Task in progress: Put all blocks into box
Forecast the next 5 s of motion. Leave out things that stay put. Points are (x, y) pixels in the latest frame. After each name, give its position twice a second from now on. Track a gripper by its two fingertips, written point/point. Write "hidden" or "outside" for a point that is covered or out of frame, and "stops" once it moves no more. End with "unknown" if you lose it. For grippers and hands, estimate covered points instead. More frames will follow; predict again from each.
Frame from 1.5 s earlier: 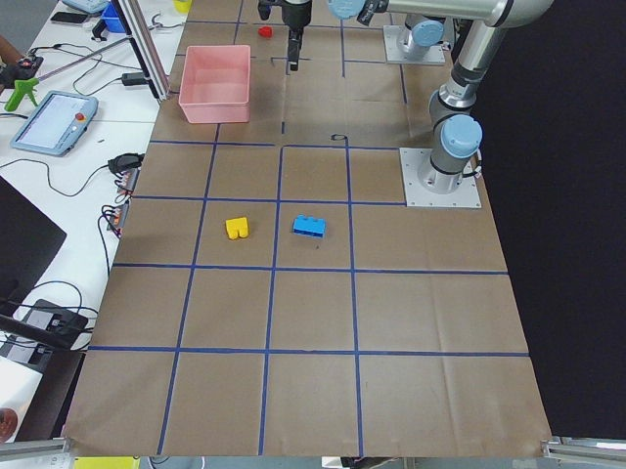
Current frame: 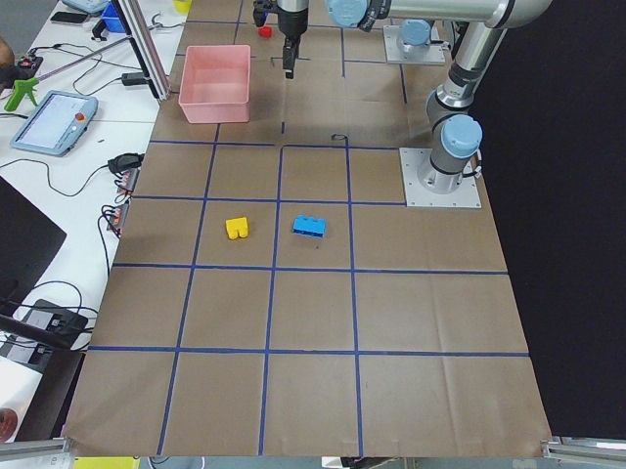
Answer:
robot's left gripper: (289, 79)/(294, 60) (283, 114)/(289, 92) (295, 158)/(302, 133) (302, 190)/(309, 164) (298, 210)/(305, 186) (294, 224)/(301, 200) (298, 230)/(304, 207) (304, 235)/(310, 211) (308, 237)/(314, 213) (307, 235)/(311, 215) (307, 231)/(309, 220)
robot's right gripper: outside outside outside outside outside outside outside outside (297, 9)/outside (299, 12)/(303, 2) (300, 12)/(303, 4)

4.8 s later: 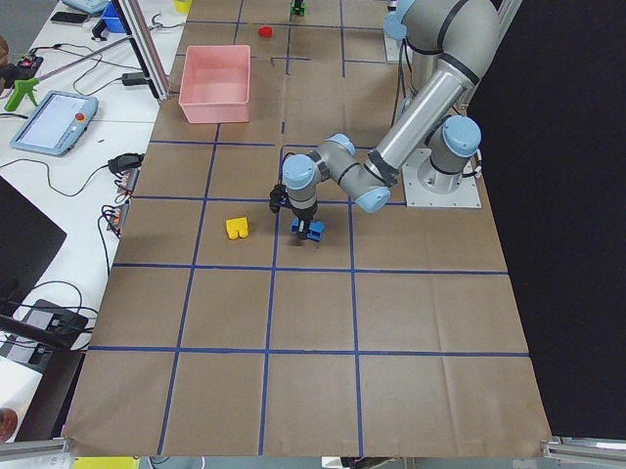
blue block: (307, 230) (302, 230) (297, 231) (280, 214) (262, 197) (231, 153) (218, 122) (214, 100) (214, 93) (217, 95) (220, 98)
green block: (297, 9) hidden hidden hidden hidden hidden hidden (202, 77) stops
robot's left gripper: (307, 233)/(310, 218) (304, 230)/(306, 222) (299, 226)/(300, 225) (290, 220)/(290, 219) (257, 184)/(258, 183) (229, 149)/(229, 148) (220, 110)/(220, 109) (214, 93)/(214, 92) (212, 80)/(212, 80) (213, 72)/(213, 72) (216, 78)/(216, 77)
robot's right gripper: (300, 12)/(303, 3) (300, 10)/(302, 3) outside outside outside (192, 17)/(196, 14) (193, 42)/(199, 39) (208, 36)/(214, 31) (236, 7)/outside (257, 15)/(259, 3) (267, 29)/(270, 17)

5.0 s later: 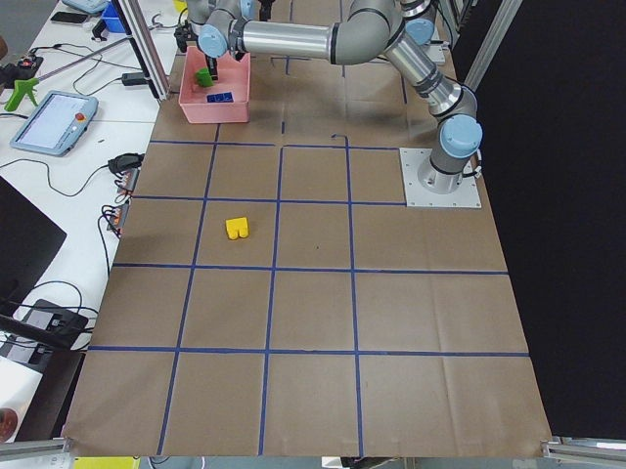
red block: hidden hidden hidden (264, 29) (254, 12) (239, 9) (215, 35) (201, 56) (209, 69) (216, 81) (221, 90)
robot's left gripper: (216, 78)/(216, 77) (211, 73)/(209, 58) (202, 78)/(200, 58) (201, 119)/(200, 98) (214, 169)/(212, 147) (232, 198)/(228, 176) (234, 224)/(230, 201) (233, 231)/(229, 208) (240, 234)/(236, 212) (244, 239)/(240, 216) (242, 239)/(239, 220)
robot's right gripper: (267, 29)/(270, 17) (268, 34)/(271, 22) (269, 36)/(272, 25) (269, 33)/(271, 28) (263, 11)/(264, 6) (237, 10)/(239, 7) (203, 41)/(205, 39) (207, 59)/(212, 55) (219, 51)/(226, 46) (244, 30)/(251, 25) (276, 14)/(279, 4)

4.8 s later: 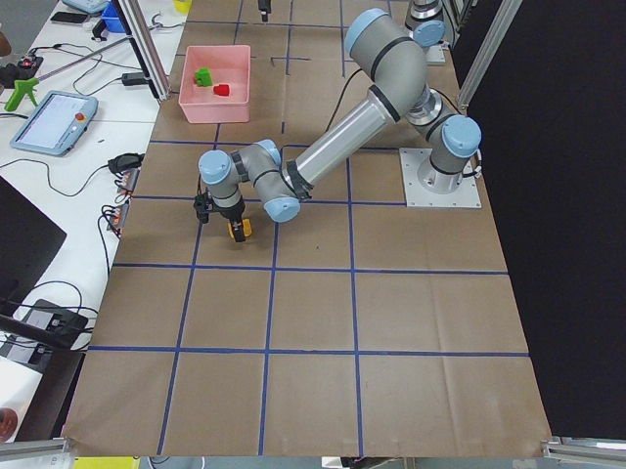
yellow block: (240, 229) (233, 218) (226, 207) (216, 153) (209, 101) (215, 98) (220, 96) stops
robot's left gripper: (243, 240)/(239, 217) (241, 236)/(239, 226) (231, 226)/(230, 217) (209, 159)/(210, 150) (209, 95)/(210, 87) (218, 80)/(218, 73) (216, 89)/(215, 75) (223, 74)/(224, 56) (259, 76)/(263, 56) (296, 78)/(301, 59) (300, 73)/(305, 55)
robot's right gripper: (267, 20)/(271, 12) (286, 5)/outside outside outside outside outside outside stops

